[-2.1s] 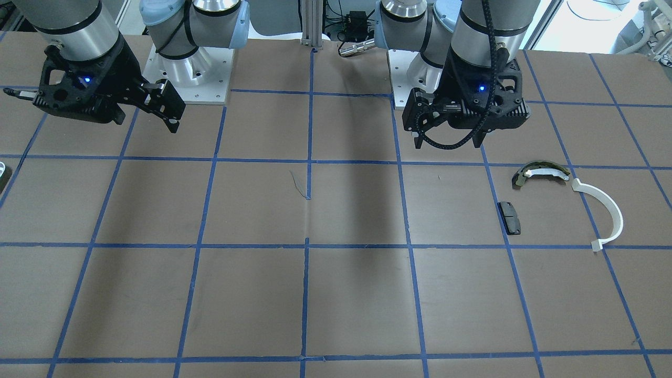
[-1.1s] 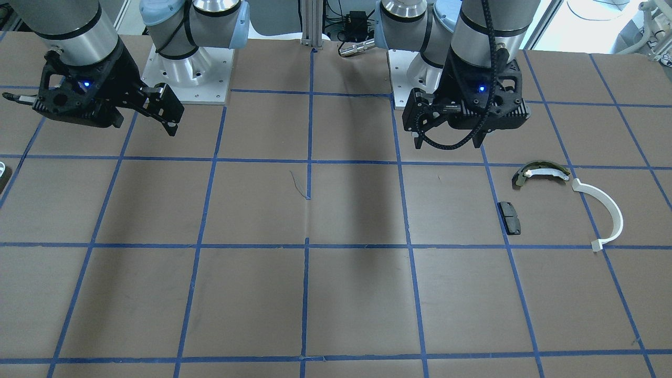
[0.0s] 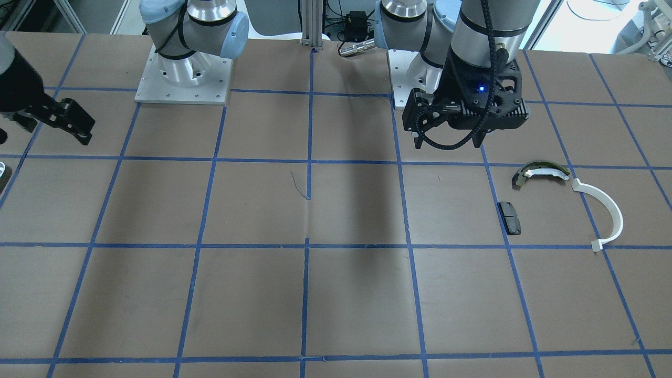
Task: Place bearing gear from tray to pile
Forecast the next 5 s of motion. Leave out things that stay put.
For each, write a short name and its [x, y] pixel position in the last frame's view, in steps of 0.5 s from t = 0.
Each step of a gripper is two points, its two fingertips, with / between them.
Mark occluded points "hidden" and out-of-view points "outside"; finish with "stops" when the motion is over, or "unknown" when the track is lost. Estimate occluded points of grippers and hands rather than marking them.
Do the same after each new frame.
robot's right gripper: [74, 140]/[22, 129] [2, 149]/outside outside outside outside outside outside outside outside outside outside

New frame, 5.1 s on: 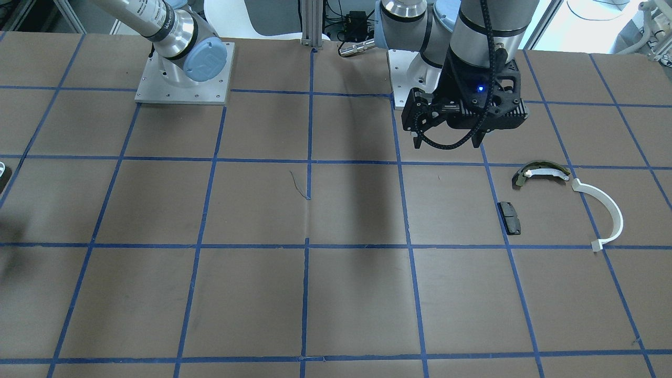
robot's left gripper: [471, 144]/[418, 145] [471, 144]/[417, 145] [471, 144]/[418, 145] [472, 144]/[418, 145] [472, 144]/[419, 145] [469, 148]/[416, 149] [465, 150]/[413, 151] [455, 150]/[404, 150] [438, 155]/[391, 155] [394, 177]/[353, 180] [358, 200]/[321, 204]
robot's right gripper: outside outside [73, 248]/[61, 248] [184, 253]/[173, 252] [269, 245]/[259, 243] [312, 232]/[302, 229] [328, 220]/[319, 218] [337, 221]/[312, 216] [290, 237]/[252, 229] [174, 226]/[134, 220] [74, 217]/[35, 213]

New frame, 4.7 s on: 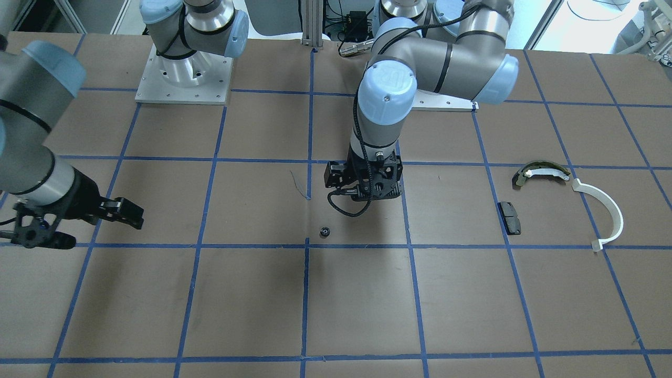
robot's left gripper: [378, 188]/[339, 191] [350, 208]/[314, 213] [343, 223]/[307, 227] [341, 229]/[306, 232] [338, 231]/[312, 234] [331, 233]/[319, 234] [358, 238]/[346, 240] [436, 240]/[424, 243] [506, 230]/[494, 230] [546, 219]/[534, 217] [553, 217]/[533, 213]
robot's right gripper: [138, 223]/[97, 219] [39, 212]/outside outside outside outside outside outside outside outside outside outside

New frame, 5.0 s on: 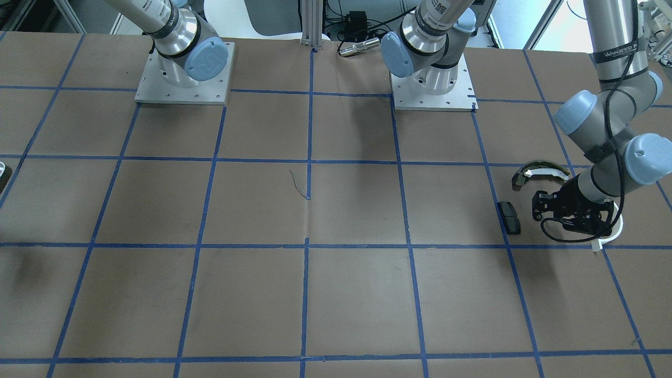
robot's left gripper: [551, 217]/[534, 214] [559, 217]/[522, 210] [540, 203]/[499, 201] [487, 176]/[440, 178] [455, 155]/[406, 155] [452, 154]/[404, 153] [445, 157]/[399, 157] [396, 176]/[355, 179] [354, 195]/[318, 197] [349, 201]/[316, 203] [344, 205]/[318, 207]
robot's right gripper: outside [45, 237]/[35, 234] [181, 243]/[172, 239] [284, 218]/[275, 215] [322, 213]/[313, 210] [334, 209]/[321, 205] [319, 225]/[285, 214] [238, 245]/[202, 234] [176, 204]/[136, 192] [164, 168]/[120, 156] [164, 158]/[118, 150]

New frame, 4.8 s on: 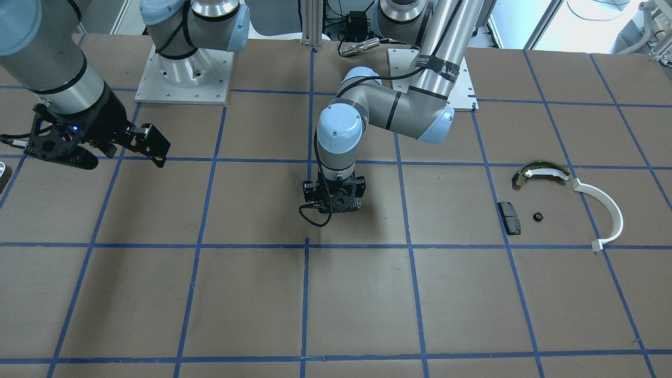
robot's left gripper: [346, 203]/[318, 205] [341, 210]/[317, 212] [336, 213]/[324, 213] [342, 213]/[330, 214] [418, 226]/[406, 228] [508, 218]/[496, 218] [558, 216]/[546, 215] [564, 218]/[551, 218] [587, 215]/[550, 214] [585, 195]/[546, 194] [535, 156]/[489, 159]
robot's right gripper: [162, 162]/[117, 153] [166, 150]/[120, 143] [166, 146]/[119, 138] [181, 138]/[133, 132] [189, 134]/[140, 130] stops

